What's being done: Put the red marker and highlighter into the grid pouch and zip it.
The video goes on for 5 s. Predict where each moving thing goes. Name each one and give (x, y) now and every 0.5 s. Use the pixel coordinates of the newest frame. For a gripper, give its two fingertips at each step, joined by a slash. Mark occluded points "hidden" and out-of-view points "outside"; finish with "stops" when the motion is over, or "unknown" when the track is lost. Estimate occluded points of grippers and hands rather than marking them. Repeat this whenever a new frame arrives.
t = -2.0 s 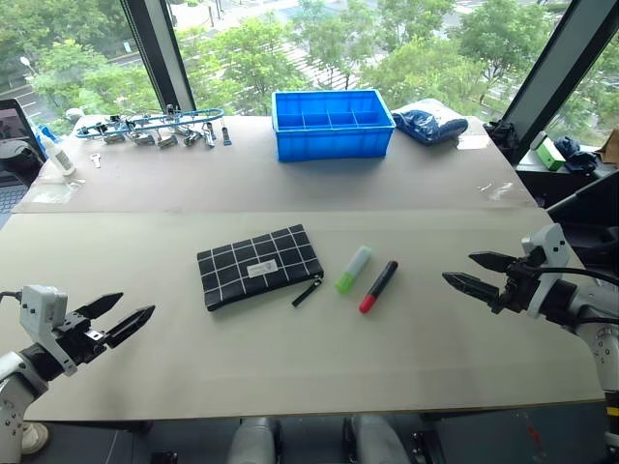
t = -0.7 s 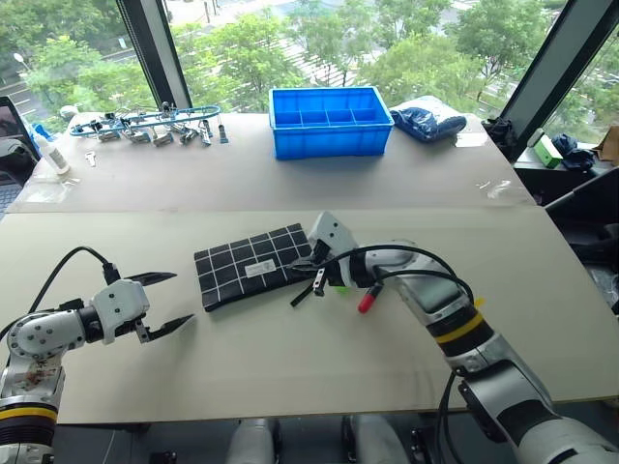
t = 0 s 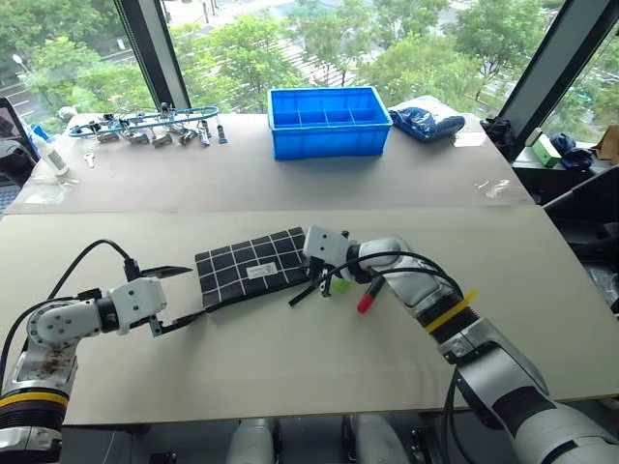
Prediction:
black grid pouch: (258, 269) (260, 268) (263, 265) (265, 262) (267, 238) (280, 229) (280, 230) (279, 231) (272, 235) (275, 236) (277, 232)
left gripper: (192, 270)/(207, 310) (211, 269)/(222, 306) (227, 273)/(236, 300) (235, 284)/(238, 289) (238, 261)/(238, 267) (247, 251)/(248, 256) stops
right gripper: (301, 264)/(299, 269) (302, 264)/(299, 269) (304, 264)/(301, 269) (307, 262)/(304, 267) (326, 177)/(313, 187) (337, 257)/(323, 266) (330, 248)/(321, 253) (320, 245)/(317, 247) (285, 253)/(283, 256) (269, 261)/(267, 265) (266, 254)/(261, 261)

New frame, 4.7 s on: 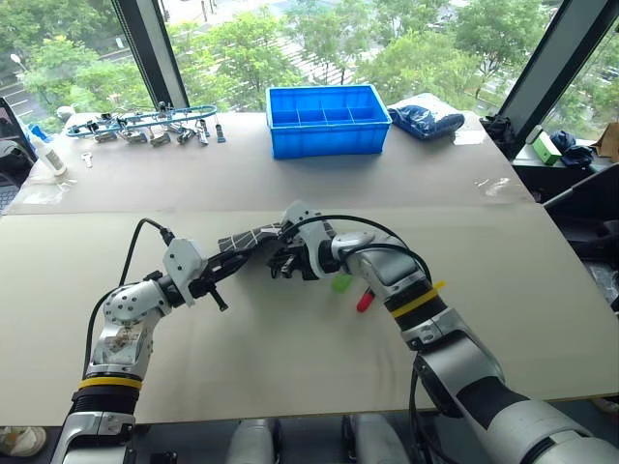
black grid pouch: (276, 234) (278, 231) (281, 228) (282, 227) (285, 230) (288, 233) stops
black marker with red cap: (373, 288) (374, 287) (376, 287) (376, 286) (376, 286) (376, 286) (376, 286) (377, 287) (379, 289) (382, 292) (375, 265)
right gripper: (269, 261)/(266, 264) (263, 249)/(257, 259) (258, 237)/(249, 255) (264, 230)/(253, 256) (317, 235)/(306, 263) (370, 241)/(358, 271) (390, 251)/(389, 283) (390, 259)/(395, 287) (388, 270)/(392, 290) (385, 281)/(389, 293) (382, 258)/(383, 269)

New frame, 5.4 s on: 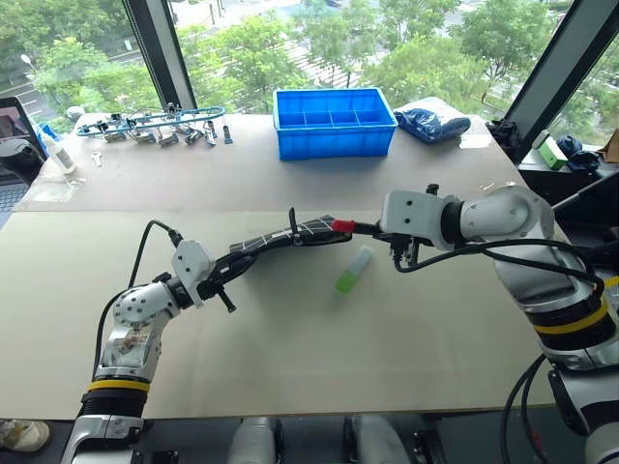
black grid pouch: (291, 235) (291, 235) (289, 233) (284, 230) (275, 222) (281, 231) (286, 228) (284, 222) (286, 224) (298, 237) (301, 237)
black marker with red cap: (363, 228) (346, 231) (342, 233) (331, 237) (305, 227) hidden hidden hidden hidden hidden hidden
left gripper: (256, 252)/(257, 257) (256, 250)/(257, 255) (256, 248)/(257, 253) (256, 248)/(257, 253) (257, 248)/(257, 253) (259, 249)/(260, 253) (266, 251)/(267, 256) (268, 251)/(269, 256) stops
right gripper: (374, 225)/(372, 236) (360, 225)/(359, 237) (353, 227)/(352, 238) (339, 231)/(338, 242) (311, 223)/(311, 235) (313, 231)/(314, 241) (328, 221)/(328, 232) (312, 220)/(311, 230) (305, 223)/(303, 234) (316, 220)/(313, 244) (338, 216)/(332, 249)

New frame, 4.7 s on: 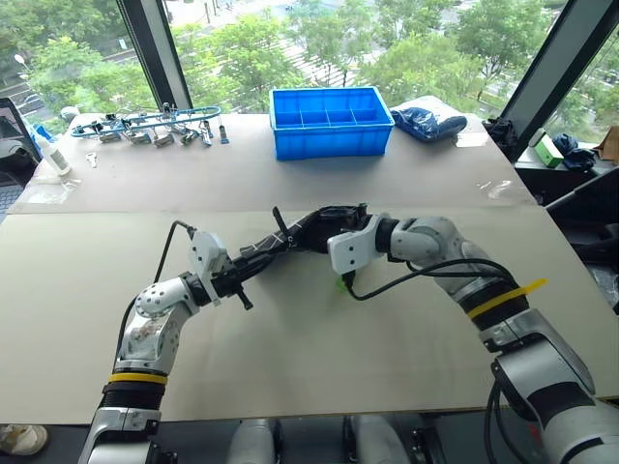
green highlighter: (353, 269) (359, 271) (351, 268) (354, 270) (357, 273) (355, 267) (356, 261) (351, 246) (341, 233) (331, 228) (347, 230)
left gripper: (273, 252)/(274, 257) (271, 251)/(272, 256) (270, 249)/(271, 254) (265, 250)/(266, 255) (260, 251)/(261, 256) (259, 251)/(260, 256) (259, 251)/(260, 256) (260, 251)/(261, 256) (263, 253)/(264, 258) (266, 256)/(267, 261) (265, 248)/(266, 253)
right gripper: (315, 212)/(311, 245) (353, 219)/(346, 252) (351, 257)/(353, 286) (348, 259)/(356, 285) (345, 261)/(360, 284) (345, 256)/(355, 278) (346, 250)/(350, 271) (344, 235)/(344, 256) (334, 223)/(334, 243) (323, 218)/(324, 239) (340, 219)/(341, 241)

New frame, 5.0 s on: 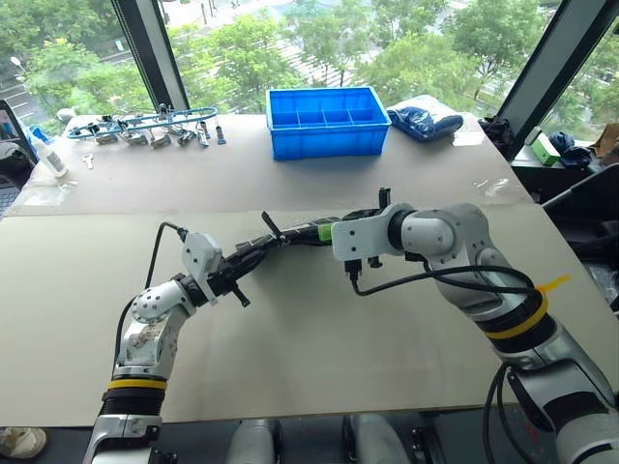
black grid pouch: (296, 235) (286, 228) (281, 228) (289, 225) (298, 233) (301, 238) (300, 238) (301, 237) (306, 236) (307, 236) (304, 244)
right gripper: (340, 219)/(341, 241) (329, 218)/(330, 239) (295, 221)/(297, 242) (305, 203)/(302, 237) (316, 200)/(305, 238) (299, 215)/(282, 241) (276, 231)/(266, 243) (284, 233)/(281, 238) (336, 224)/(333, 229) (388, 230)/(380, 239) (412, 268)/(397, 288)

